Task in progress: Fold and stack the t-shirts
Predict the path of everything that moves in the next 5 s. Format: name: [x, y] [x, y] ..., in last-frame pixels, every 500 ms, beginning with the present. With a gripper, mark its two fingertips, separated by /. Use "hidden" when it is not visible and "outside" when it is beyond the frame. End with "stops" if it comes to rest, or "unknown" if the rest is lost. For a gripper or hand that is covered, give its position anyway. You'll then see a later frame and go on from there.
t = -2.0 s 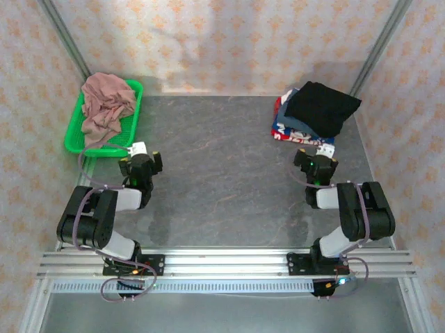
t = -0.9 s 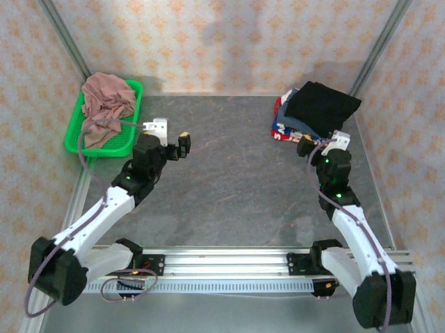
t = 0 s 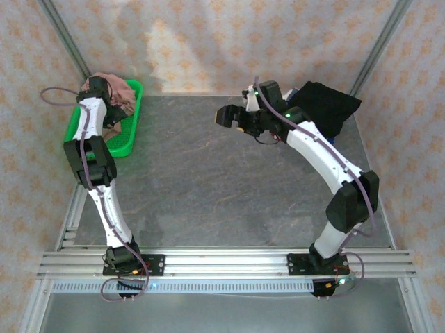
pink t-shirt: [106, 107] [106, 105] [105, 94] [104, 83] [174, 59] [223, 134] [216, 138] [212, 140] [211, 140] [203, 132] [209, 150]
robot's left gripper: [99, 132]/[117, 120] [97, 132]/[114, 122] [112, 126]/[113, 126] [103, 50]/[104, 49] outside [202, 108]/[202, 107] [188, 118]/[188, 118] [181, 129]/[181, 129] [180, 129]/[180, 129] [171, 114]/[171, 114] [171, 104]/[171, 103]
robot's right gripper: [218, 120]/[238, 126] [218, 126]/[238, 134] [218, 120]/[238, 128] [224, 106]/[242, 116] [254, 106]/[272, 119] [262, 137]/[279, 148] [239, 176]/[252, 180] [240, 174]/[251, 180] [241, 170]/[245, 172] [254, 135]/[254, 135] [287, 135]/[287, 135]

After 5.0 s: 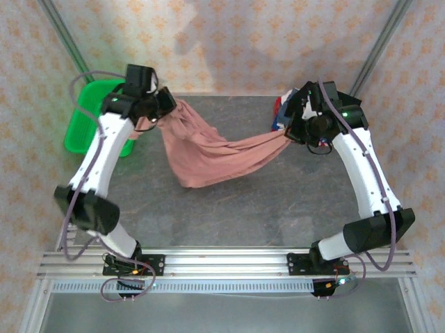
pink t-shirt: [209, 150] [231, 153] [232, 153] [234, 153] [234, 153] [234, 153] [234, 152] [232, 158] [229, 169] stops
robot's left gripper: [171, 105]/[172, 104] [176, 123]/[191, 112] [139, 159]/[154, 147] [142, 155]/[154, 145] [143, 154]/[154, 143] [139, 157]/[149, 145] [143, 152]/[147, 147] [144, 143]/[144, 143] [137, 118]/[137, 118] [153, 167]/[162, 160] [157, 178]/[162, 174]
robot's right gripper: [287, 135]/[288, 135] [299, 137]/[300, 138] [259, 149]/[276, 154] [208, 186]/[223, 184] [210, 196]/[222, 193] [224, 190]/[224, 190] [228, 189]/[228, 189] [247, 157]/[247, 157] [276, 149]/[276, 149] [281, 162]/[281, 162] [281, 162]/[281, 162]

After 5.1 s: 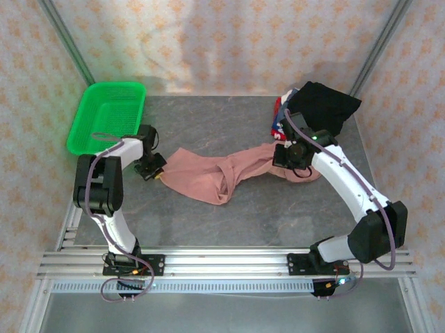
pink t-shirt: [231, 172] [235, 161] [240, 155] [244, 165] [248, 170] [248, 170] [248, 170] [249, 170] [249, 170] [245, 167] [234, 157]
robot's left gripper: [159, 175]/[160, 174] [157, 121]/[157, 121] [140, 115]/[140, 115] [152, 132]/[161, 124] [198, 145]/[211, 142] [199, 158]/[210, 156] [206, 158]/[215, 156] [207, 152]/[217, 150] [208, 158]/[217, 156] [215, 150]/[215, 150] [181, 44]/[181, 44]
robot's right gripper: [281, 162]/[281, 162] [293, 159]/[293, 159] [306, 181]/[306, 181] [283, 194]/[283, 194] [277, 211]/[277, 211] [279, 210]/[279, 210] [277, 207]/[277, 207] [277, 207]/[277, 207] [277, 206]/[277, 206] [273, 188]/[273, 188] [293, 115]/[294, 115]

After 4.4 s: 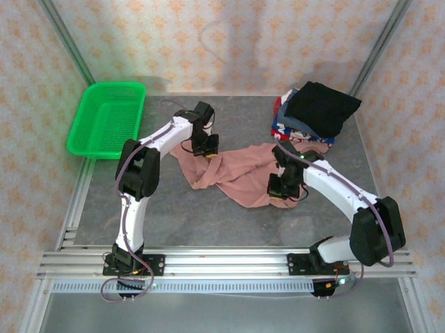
pink t-shirt: [248, 169] [236, 159] [224, 150] [210, 140] [207, 148] [215, 155] [219, 153] [219, 154] [219, 154] [232, 146] [235, 115]
robot's left gripper: [215, 155]/[215, 155] [193, 60]/[193, 60] [169, 85]/[169, 85] [139, 69]/[139, 69] [150, 62]/[150, 62] [174, 111]/[191, 102] [172, 166]/[185, 156] [174, 191]/[186, 184] [178, 195]/[184, 192] [162, 120]/[162, 120] [135, 60]/[135, 60]
robot's right gripper: [274, 196]/[274, 196] [289, 125]/[289, 125] [310, 141]/[311, 141] [322, 136]/[322, 136] [314, 133]/[314, 133] [300, 131]/[300, 131] [297, 140]/[297, 140] [298, 144]/[298, 144] [299, 146]/[299, 146] [315, 122]/[315, 122] [358, 84]/[359, 84]

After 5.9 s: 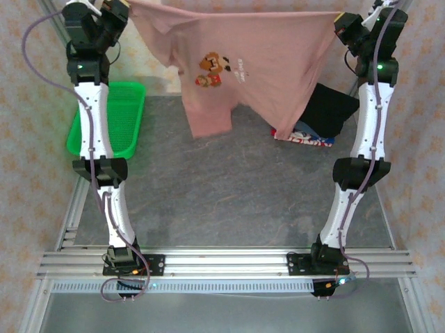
pink t-shirt: [241, 60] [247, 97] [218, 146] [218, 154] [219, 160] [219, 162] [219, 162] [218, 163] [216, 164] [218, 160] [220, 153]
robot's left gripper: [122, 3]/[122, 3] [152, 77]/[152, 77] [144, 187]/[144, 187] [137, 212]/[137, 212] [137, 214]/[137, 214] [127, 217]/[140, 204] [133, 216]/[145, 201] [134, 221]/[144, 208] [137, 218]/[137, 218] [136, 186]/[136, 186] [145, 150]/[145, 150]
robot's right gripper: [338, 19]/[338, 19] [317, 94]/[317, 94] [303, 182]/[303, 182] [305, 204]/[305, 204] [303, 217]/[303, 217] [301, 205]/[317, 218] [295, 220]/[307, 231] [294, 222]/[298, 226] [296, 220]/[296, 220] [300, 208]/[300, 208] [302, 190]/[302, 190]

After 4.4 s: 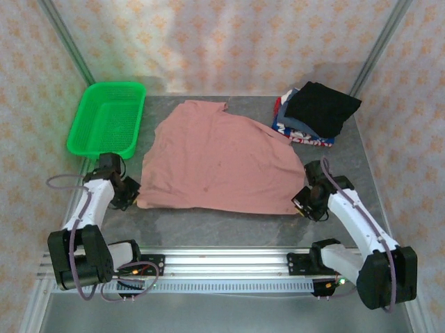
pink t-shirt: [217, 161] [220, 154] [222, 149] [222, 148] [222, 148] [222, 148] [221, 151] [220, 158] stops
robot's left gripper: [135, 197]/[135, 197] [143, 155]/[143, 155] [154, 137]/[154, 137] [156, 138]/[162, 135] [149, 142]/[161, 134] [148, 171]/[158, 165] [151, 166]/[151, 166] [143, 186]/[150, 183] [145, 173]/[158, 164] [169, 179]/[175, 173] [173, 176]/[175, 172]
robot's right gripper: [300, 210]/[300, 210] [301, 195]/[301, 195] [302, 182]/[302, 182] [298, 175]/[304, 178] [280, 161]/[297, 170] [262, 181]/[276, 186] [274, 182]/[278, 183] [278, 191]/[286, 192] [269, 173]/[292, 180] [261, 171]/[285, 178] [260, 174]/[284, 181]

